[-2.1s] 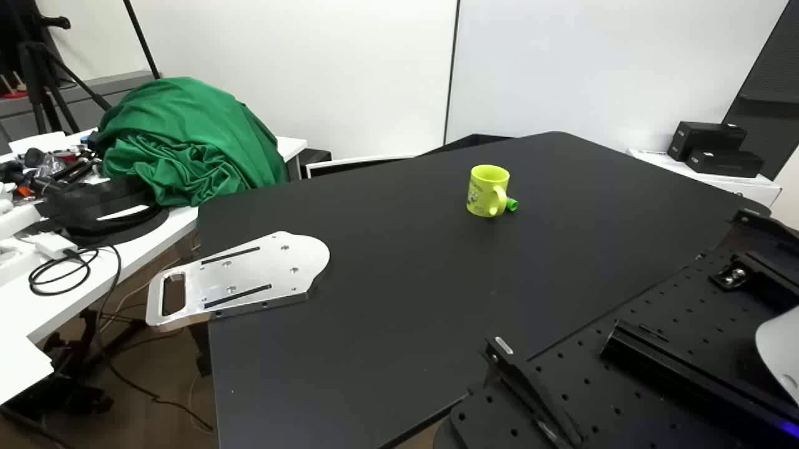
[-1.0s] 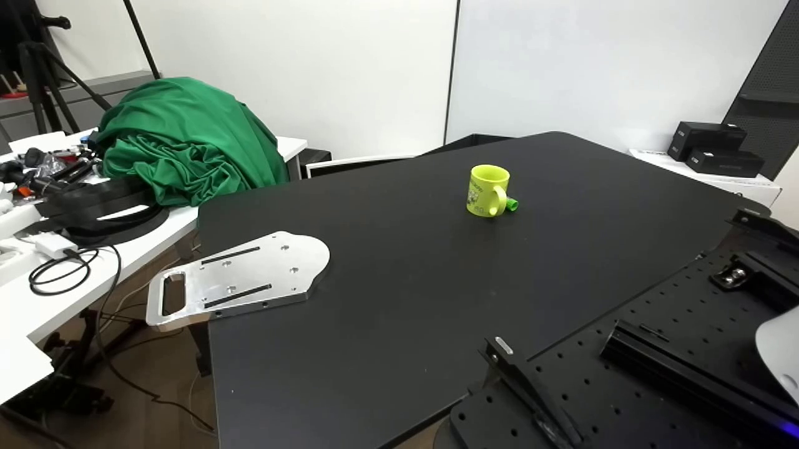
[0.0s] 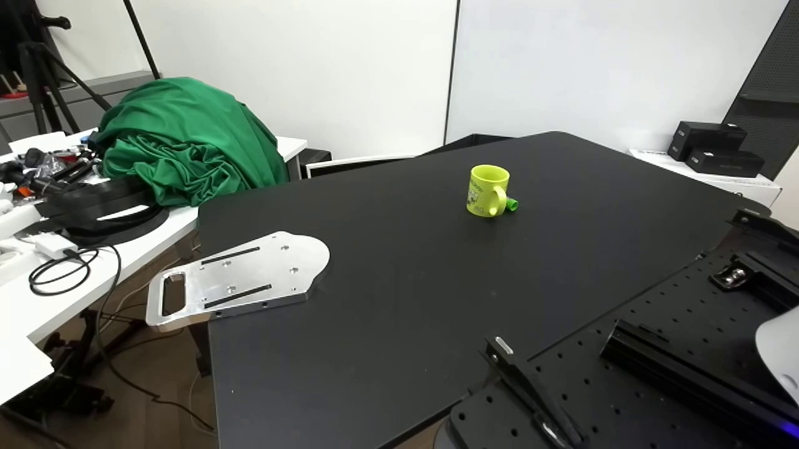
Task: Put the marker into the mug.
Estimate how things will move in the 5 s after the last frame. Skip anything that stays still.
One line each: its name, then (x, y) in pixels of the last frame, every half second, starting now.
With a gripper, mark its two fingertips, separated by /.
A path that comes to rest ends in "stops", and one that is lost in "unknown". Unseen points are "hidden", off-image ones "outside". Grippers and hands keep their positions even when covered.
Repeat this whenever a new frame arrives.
gripper: outside (612, 8)/(579, 11) (582, 38)/(553, 42) (557, 69)/(530, 74) (549, 89)/(522, 94) (549, 89)/(523, 94) (550, 114)/(524, 119) (552, 139)/(528, 146) (566, 155)/(542, 164) (567, 165)/(543, 175) (553, 168)/(529, 177)

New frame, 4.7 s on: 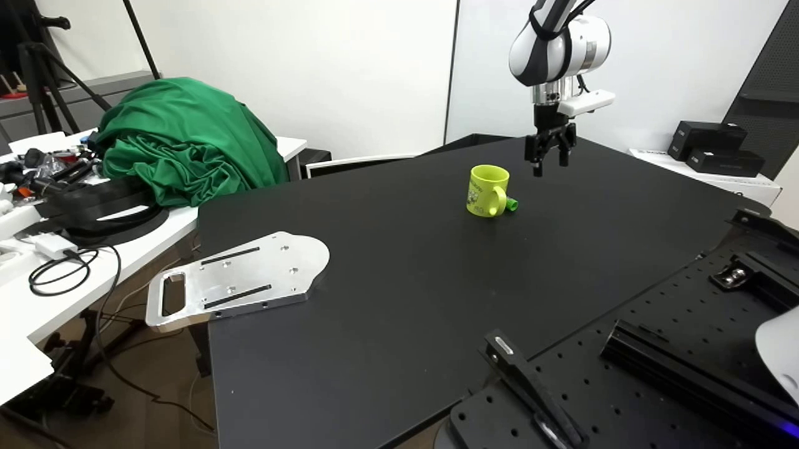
gripper: (562, 165)/(539, 175) (548, 170)/(525, 179) (542, 171)/(518, 180) (536, 176)/(513, 184) (535, 176)/(512, 184) (527, 177)/(504, 185) (518, 177)/(496, 186) (527, 177)/(504, 185) (533, 182)/(510, 191) (533, 188)/(510, 198) (531, 188)/(509, 198)

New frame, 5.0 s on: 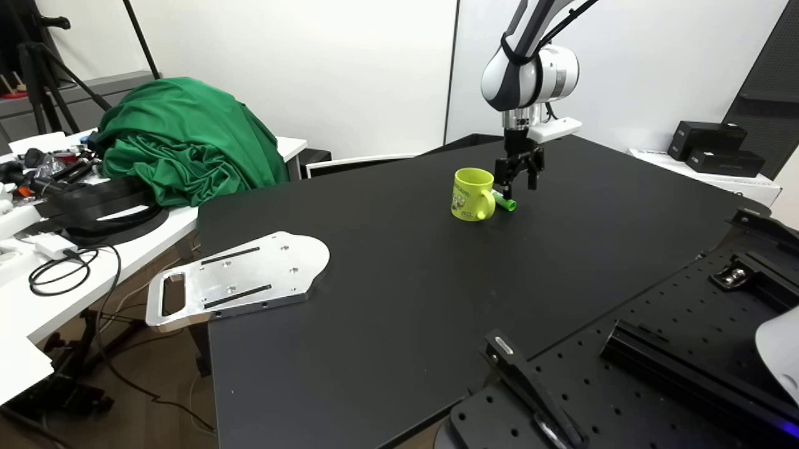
green and white marker: (498, 197) (495, 197) (497, 196) (500, 195) (502, 180) (506, 158) (517, 137) (506, 144) (498, 158) (490, 172) (479, 185)
gripper: (531, 188)/(509, 198) (524, 190)/(502, 200) (523, 192)/(502, 202) (519, 198)/(509, 203) (521, 196)/(514, 199) (525, 160)/(516, 163) (538, 134)/(527, 136) (524, 136)/(510, 137) (509, 150)/(496, 150) (509, 164)/(497, 165) (502, 158)/(477, 158)

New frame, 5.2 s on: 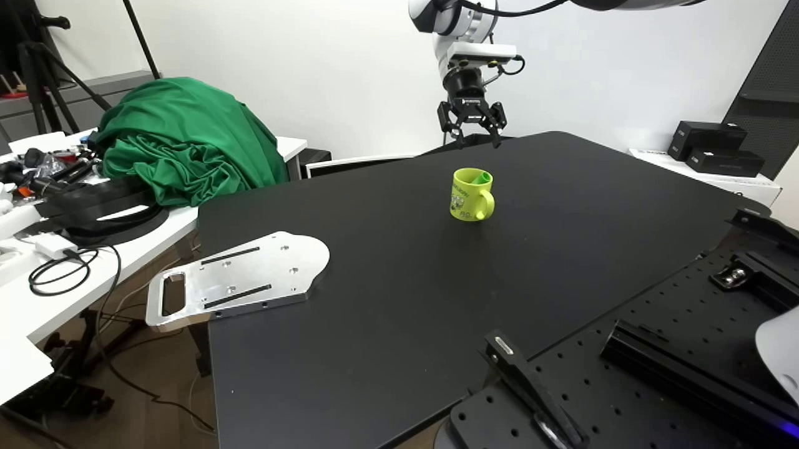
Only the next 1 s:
gripper: (496, 147)/(464, 148) (470, 111)/(437, 114) (457, 88)/(427, 93)

